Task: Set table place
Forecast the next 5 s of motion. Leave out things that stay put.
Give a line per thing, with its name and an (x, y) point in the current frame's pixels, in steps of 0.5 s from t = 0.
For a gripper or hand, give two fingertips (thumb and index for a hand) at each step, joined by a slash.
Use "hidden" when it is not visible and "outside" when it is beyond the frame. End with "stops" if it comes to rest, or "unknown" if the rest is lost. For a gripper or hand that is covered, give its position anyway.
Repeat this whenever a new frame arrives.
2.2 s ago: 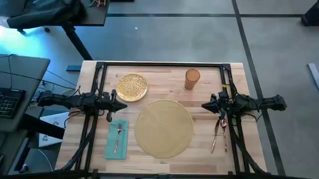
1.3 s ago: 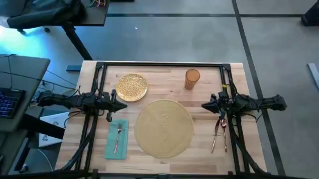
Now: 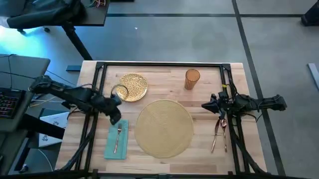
copper fork: (118, 138) (118, 138) (118, 136) (124, 133) (147, 121) (169, 104) (175, 98) (175, 98) (186, 110) (201, 125) (210, 136)
left gripper: (121, 104)/(118, 109) (123, 127)/(117, 129) (122, 131)/(118, 131) (126, 128)/(124, 129) (148, 117)/(147, 118) (171, 102)/(170, 103) (176, 96)/(176, 97) (177, 96)/(176, 97) (175, 97)/(175, 99) (172, 98)/(174, 101) (170, 99)/(172, 103)
right gripper: (201, 105)/(201, 106) (201, 105)/(201, 106) (201, 105)/(201, 106) (201, 104)/(201, 105) (202, 100)/(202, 101) (198, 100)/(198, 101) (182, 100)/(180, 104) (175, 102)/(174, 104) (186, 113)/(185, 115) (200, 127)/(200, 129) (210, 137)/(210, 138)

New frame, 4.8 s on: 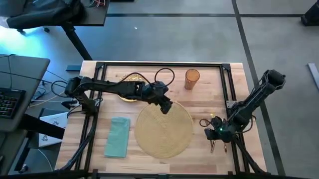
left gripper: (170, 99)/(172, 103) (170, 99)/(172, 103) (170, 100)/(172, 104) (170, 100)/(172, 104) (170, 100)/(172, 104) (170, 100)/(172, 104) (170, 100)/(172, 104) (170, 100)/(172, 104) (170, 101)/(172, 105) (170, 101)/(172, 105) (165, 104)/(167, 109)
right gripper: (210, 137)/(210, 139) (209, 136)/(210, 138) (208, 136)/(211, 138) (207, 130)/(211, 133) (206, 122)/(210, 125) (205, 121)/(209, 124) (204, 122)/(207, 123) (207, 124)/(210, 125) (211, 126)/(213, 127) (210, 124)/(211, 125) (201, 118)/(202, 120)

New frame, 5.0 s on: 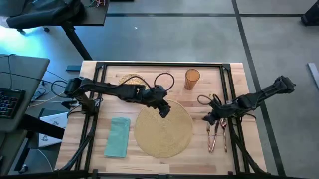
teal cloth napkin: (118, 138) (118, 138) (118, 138) (119, 137) (121, 135) (152, 102) (163, 127) (165, 126) (165, 126) (160, 125) (159, 112)
left gripper: (167, 103)/(170, 107) (140, 116)/(135, 121) (129, 119)/(122, 122) (126, 119)/(121, 121) (129, 119)/(127, 120) (145, 101)/(144, 103) (165, 123)/(165, 124) (166, 122)/(165, 124) (163, 123)/(163, 125) (151, 115)/(152, 126) (143, 104)/(143, 118)
right gripper: (202, 118)/(203, 120) (189, 118)/(190, 119) (188, 122)/(189, 123) (187, 123)/(188, 124) (187, 123)/(188, 124) (184, 115)/(184, 117) (184, 115)/(184, 118) (171, 117)/(170, 123) (167, 119)/(167, 122) (167, 116)/(167, 117) (164, 103)/(164, 104)
passerby's hand: outside outside (312, 139)/(314, 145) (289, 112)/(291, 118) (251, 68)/(254, 74) outside outside outside outside outside outside

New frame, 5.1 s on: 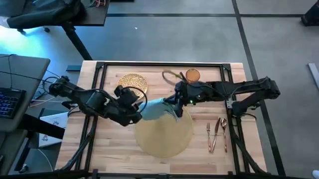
teal cloth napkin: (159, 109) (167, 112) (176, 115) (182, 116) (182, 115) (182, 116) (183, 117) (183, 117) (181, 119) (180, 117) (179, 117)
left gripper: (142, 101)/(142, 115) (142, 102)/(141, 116) (142, 102)/(141, 116) (142, 103)/(141, 117) (142, 105)/(140, 119) (143, 106)/(141, 119) (145, 107)/(143, 120) (151, 105)/(150, 117) (166, 93)/(169, 101) (171, 92)/(174, 100) (171, 90)/(171, 97)
right gripper: (163, 99)/(163, 101) (175, 103)/(175, 105) (186, 107)/(187, 109) (193, 110)/(194, 113) (192, 109)/(194, 116) (191, 109)/(193, 116) (188, 115)/(189, 119) (177, 110)/(177, 112) (169, 98)/(170, 99) (170, 93)/(171, 94) (173, 95)/(173, 97)

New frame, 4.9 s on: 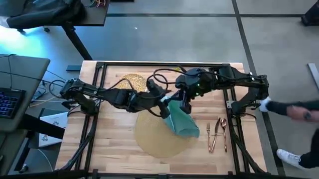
teal cloth napkin: (179, 118) (177, 114) (152, 91) (157, 87) (159, 97) (167, 127) (163, 132) (161, 126) (160, 120) stops
left gripper: (171, 91)/(172, 98) (168, 89)/(167, 92) (153, 63)/(153, 66) (154, 57)/(152, 60) (139, 66)/(137, 70) (130, 109)/(129, 112) (138, 100)/(137, 102) (136, 98)/(135, 100) (134, 96)/(133, 97) (133, 96)/(130, 100) (131, 97)/(128, 104)
right gripper: (170, 97)/(171, 98) (183, 88)/(181, 93) (187, 98)/(185, 108) (178, 93)/(174, 100) (181, 101)/(181, 102) (193, 119)/(194, 121) (189, 104)/(190, 106) (186, 97)/(187, 99) (182, 89)/(184, 92) (185, 102)/(186, 107) (190, 119)/(190, 127)
passerby's hand: (289, 108)/(288, 114) (253, 64)/(251, 69) (214, 20)/(215, 26) outside outside outside outside outside outside outside outside

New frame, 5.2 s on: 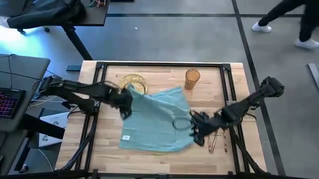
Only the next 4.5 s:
teal cloth napkin: (158, 120) (158, 120) (158, 120) (158, 118) (159, 114) (159, 115) (159, 115) (158, 117) (155, 123) (153, 125)
left gripper: (131, 98)/(127, 106) (127, 139)/(122, 146) (127, 144)/(125, 146) (135, 129)/(134, 131) (136, 118)/(135, 120) (136, 119)/(135, 120) (137, 120)/(136, 121) (136, 122)/(135, 124) (127, 133)/(126, 134) (121, 140)/(120, 142)
right gripper: (192, 126)/(191, 135) (194, 134)/(192, 141) (194, 136)/(191, 143) (196, 142)/(194, 150) (188, 148)/(184, 156) (184, 145)/(182, 152) (184, 143)/(181, 148) (179, 143)/(179, 145) (185, 150)/(184, 152) (188, 149)/(189, 151)

